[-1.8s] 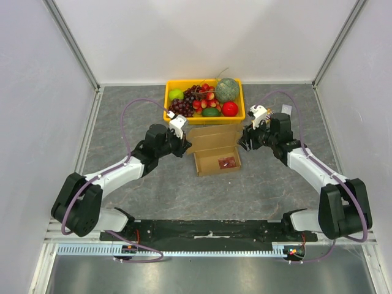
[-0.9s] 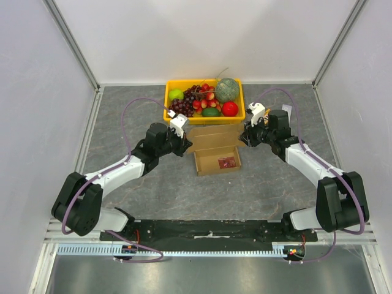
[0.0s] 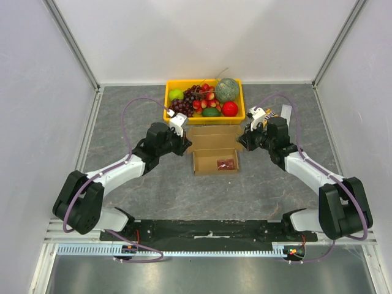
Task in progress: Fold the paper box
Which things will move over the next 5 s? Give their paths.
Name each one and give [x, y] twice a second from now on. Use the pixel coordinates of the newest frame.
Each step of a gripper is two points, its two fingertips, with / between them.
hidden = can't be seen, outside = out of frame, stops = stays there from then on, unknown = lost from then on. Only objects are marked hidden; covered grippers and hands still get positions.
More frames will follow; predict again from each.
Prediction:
brown cardboard box: [215, 151] [214, 153] [214, 155] [215, 158] [215, 163] [216, 165] [214, 161] [214, 162] [214, 163] [214, 165] [213, 167]
small red packet: [225, 165] [224, 166] [224, 168] [225, 171] [226, 174] [227, 175] [224, 171] stops
robot's left gripper: [192, 143]/[192, 143] [192, 143]/[192, 143] [192, 144]/[192, 144] [193, 150]/[193, 150] [192, 154]/[192, 154] [193, 157]/[193, 157] [193, 151]/[193, 151] [192, 153]/[192, 153] [192, 155]/[192, 155] [192, 157]/[192, 157] [192, 160]/[192, 160]
robot's right gripper: [237, 139]/[237, 139] [236, 143]/[236, 143] [237, 145]/[237, 145] [238, 147]/[238, 147] [238, 153]/[238, 153] [238, 155]/[238, 155] [236, 151]/[236, 151] [235, 150]/[235, 150] [236, 153]/[236, 153] [236, 156]/[236, 156] [235, 158]/[235, 158]

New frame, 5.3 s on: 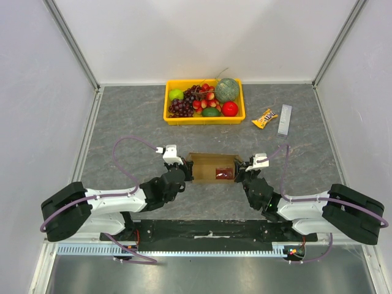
brown cardboard box: [213, 168] [213, 170] [212, 173] [212, 175] [211, 177] [210, 178] [210, 179] stops
small red packet: [224, 173] [224, 175] [224, 179] [224, 181] [222, 183] [221, 185] [221, 187] [221, 187] [221, 187] hidden hidden
robot's left gripper: [192, 161]/[192, 161] [192, 164]/[192, 164] [192, 166]/[192, 166] [191, 166]/[191, 166] [191, 167]/[191, 167] [191, 167]/[191, 167] [191, 168]/[191, 168] [183, 175]/[193, 176] [186, 179]/[188, 179] [177, 184]/[177, 184] [174, 177]/[174, 177]
robot's right gripper: [235, 159]/[235, 159] [234, 162]/[234, 162] [232, 166]/[239, 165] [231, 168]/[240, 166] [231, 160]/[238, 157] [220, 157]/[226, 155] [212, 161]/[218, 159] [209, 164]/[215, 162] [204, 171]/[209, 168] [202, 176]/[208, 173] [207, 181]/[212, 178]

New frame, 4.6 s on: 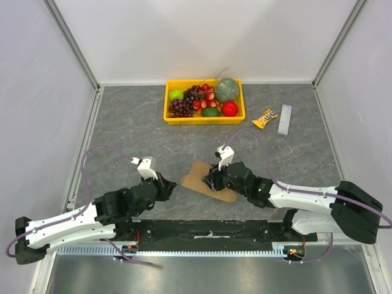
brown cardboard box: [211, 181] [211, 182] [211, 183] [211, 183] [211, 183] [212, 183] [211, 180] [208, 175] [207, 172] stops
robot's left gripper: [175, 183]/[175, 183] [177, 174]/[178, 174] [185, 170]/[188, 170] [181, 166]/[181, 166] [186, 174]/[186, 174] [190, 176]/[190, 176] [189, 175]/[189, 175] [184, 173]/[184, 173] [178, 162]/[178, 162] [184, 172]/[190, 174] [185, 181]/[192, 182]
robot's right gripper: [203, 178]/[208, 174] [209, 180]/[215, 176] [223, 179]/[233, 176] [244, 183]/[244, 183] [242, 188]/[242, 188] [239, 182]/[239, 182] [236, 177]/[236, 177] [231, 163]/[231, 163] [237, 162]/[241, 161] [228, 175]/[239, 171] [224, 180]/[234, 175]

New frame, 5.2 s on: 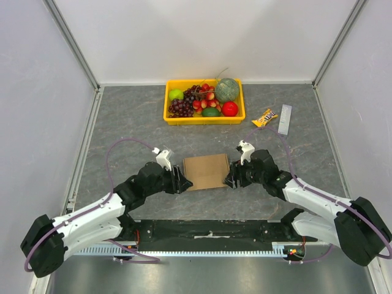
robot's right gripper: [224, 181]/[233, 177] [222, 183]/[231, 178] [222, 183]/[230, 179] [221, 185]/[230, 181] [221, 184]/[230, 180] [221, 184]/[229, 181] [222, 185]/[228, 183] [222, 185]/[227, 183] [223, 184]/[227, 183] [223, 184]/[230, 182] [226, 172]/[235, 169]

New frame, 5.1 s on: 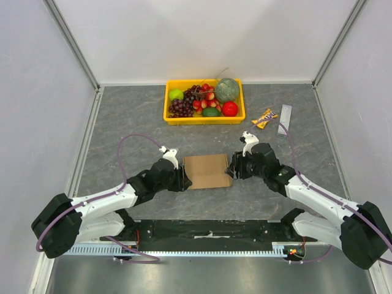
robot's left gripper: [185, 182]/[191, 183] [185, 182]/[191, 182] [185, 181]/[191, 182] [185, 181]/[191, 182] [185, 181]/[191, 182] [184, 181]/[191, 182] [182, 182]/[190, 183] [179, 179]/[188, 180] [191, 148]/[191, 148] [199, 139]/[199, 139] [200, 144]/[200, 144]
robot's right gripper: [226, 171]/[234, 168] [226, 180]/[234, 178] [223, 183]/[229, 181] [222, 182]/[227, 181] [223, 182]/[229, 180] [223, 181]/[230, 179] [224, 178]/[232, 176] [226, 176]/[234, 173] [228, 172]/[230, 171] [214, 181]/[215, 181] [210, 184]/[210, 184]

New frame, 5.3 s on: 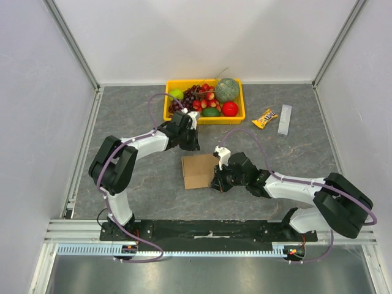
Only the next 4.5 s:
brown cardboard box: [205, 170] [204, 173] [204, 174] [201, 175] [199, 175] [200, 177] [201, 179] stops
robot's left gripper: [199, 149]/[199, 149] [197, 158]/[197, 158] [198, 159]/[198, 159] [195, 164]/[195, 164] [190, 171]/[190, 171] [191, 174]/[191, 174] [188, 185]/[188, 185] [185, 193]/[185, 193] [190, 200]/[190, 200] [196, 202]/[196, 202]
robot's right gripper: [210, 186]/[210, 186] [210, 184]/[210, 184] [210, 184]/[210, 184] [210, 183]/[210, 183] [210, 182]/[210, 182] [210, 184]/[210, 184] [218, 176]/[218, 176] [227, 185]/[227, 185] [225, 191]/[225, 191] [221, 196]/[221, 196]

